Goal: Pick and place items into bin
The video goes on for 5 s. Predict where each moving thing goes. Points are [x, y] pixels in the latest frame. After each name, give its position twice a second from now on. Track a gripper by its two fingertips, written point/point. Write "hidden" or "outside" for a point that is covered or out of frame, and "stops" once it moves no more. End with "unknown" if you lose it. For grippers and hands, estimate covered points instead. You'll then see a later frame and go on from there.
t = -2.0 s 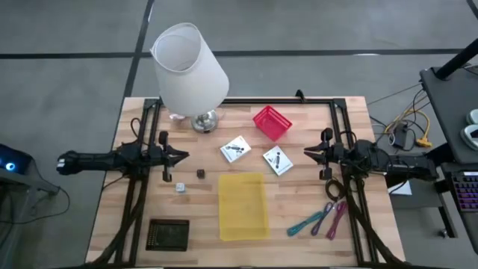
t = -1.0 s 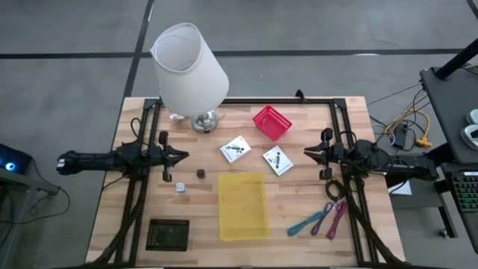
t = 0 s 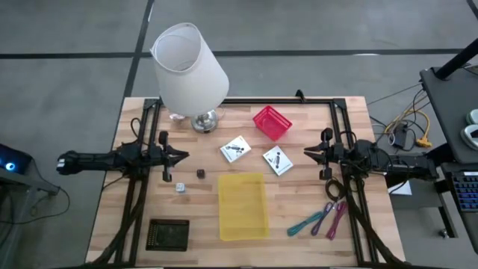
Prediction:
robot's left gripper: [190, 155]/[190, 155] [190, 155]/[190, 155] [190, 155]/[190, 155] [190, 155]/[190, 155] [190, 155]/[190, 155] [190, 155]/[190, 155] [190, 155]/[190, 155] [189, 154]/[189, 154] [187, 149]/[187, 149] [185, 141]/[186, 146] [184, 141]/[185, 145]
robot's right gripper: [303, 152]/[303, 150] [303, 152]/[303, 151] [303, 152]/[303, 151] [303, 152]/[303, 151] [303, 152]/[303, 151] [303, 152]/[303, 151] [303, 152]/[303, 151] [303, 152]/[303, 150] [305, 145]/[305, 142] [300, 145]/[302, 136] [290, 142]/[292, 135]

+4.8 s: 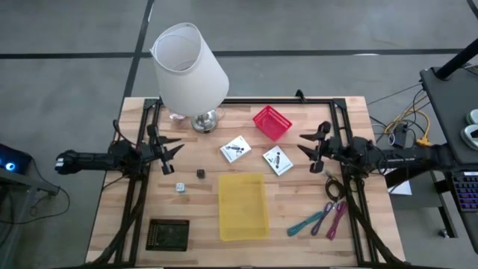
robot's right gripper: [295, 145]/[297, 137] [281, 140]/[283, 134] [276, 142]/[279, 137] [270, 147]/[273, 143] [266, 149]/[269, 145] [268, 156]/[272, 152] [269, 158]/[272, 154] [267, 158]/[271, 154] [268, 161]/[272, 157] [266, 163]/[269, 158] [266, 165]/[270, 161]

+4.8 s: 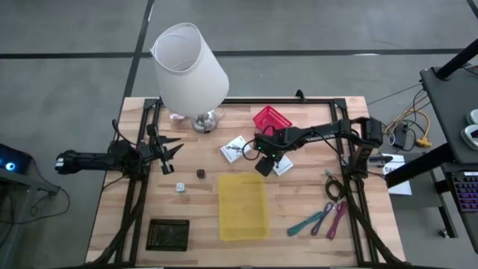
white box with black markings: [278, 161] [278, 161] [278, 162] [277, 161] [276, 161] [274, 161] [274, 160] [274, 159] [272, 157] [272, 154] [269, 152]

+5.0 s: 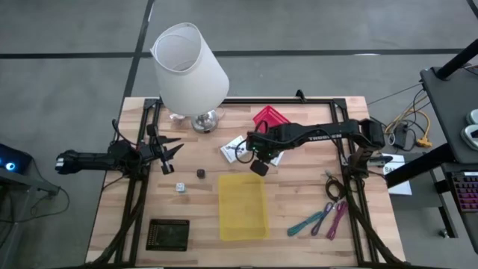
white box with black markings: [269, 152] [258, 146] [247, 141] [239, 139] [238, 139] [240, 140] [243, 141] [242, 145] [242, 150] [246, 165] [252, 178]
robot's right gripper: [261, 156]/[261, 156] [250, 152]/[250, 152] [240, 149]/[240, 149] [233, 148]/[233, 148] [236, 149]/[236, 149] [241, 152]/[241, 152] [245, 153]/[245, 153] [245, 157]/[245, 157] [246, 162]/[246, 162] [251, 174]/[251, 174] [259, 185]/[259, 185]

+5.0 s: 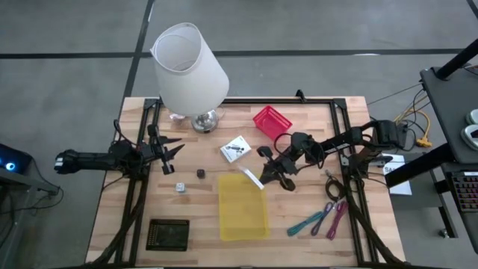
white box with black markings: [252, 178] [259, 186] [265, 193] [265, 192] [263, 191] [262, 191] stops
robot's left gripper: [185, 141]/[186, 145] [185, 141]/[187, 146] [186, 142]/[187, 146] [190, 159]/[190, 164] [193, 159]/[193, 164] [197, 163]/[196, 168] [211, 166]/[211, 170] [224, 168]/[223, 172] [231, 172]/[230, 176] [238, 177]/[236, 182] [247, 172]/[241, 187]
robot's right gripper: [259, 185]/[259, 185] [270, 194]/[270, 194] [276, 197]/[276, 197] [274, 196]/[274, 196] [273, 195]/[273, 195] [273, 195]/[273, 195] [271, 195]/[271, 195] stops

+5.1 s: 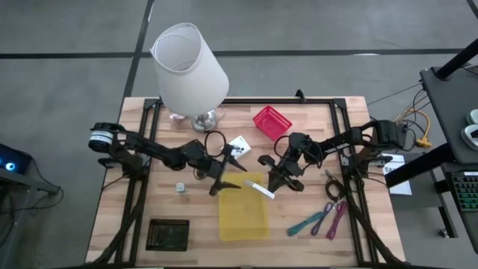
robot's left gripper: [248, 171]/[242, 186] [249, 172]/[243, 187] [254, 174]/[248, 189] [256, 174]/[250, 189] [255, 175]/[250, 187] [254, 178]/[251, 184] [253, 181]/[252, 182] [253, 181]/[252, 182] [253, 180]/[252, 182] [252, 180]/[252, 181] [247, 180]/[246, 182]
robot's right gripper: [269, 193]/[269, 193] [269, 193]/[269, 193] [268, 193]/[268, 193] [268, 193]/[267, 193] [268, 193]/[267, 193] [268, 193]/[268, 193] [268, 193]/[268, 193] [268, 193]/[267, 193] [270, 195]/[265, 191] [270, 191]/[264, 186] [267, 187]/[262, 182]

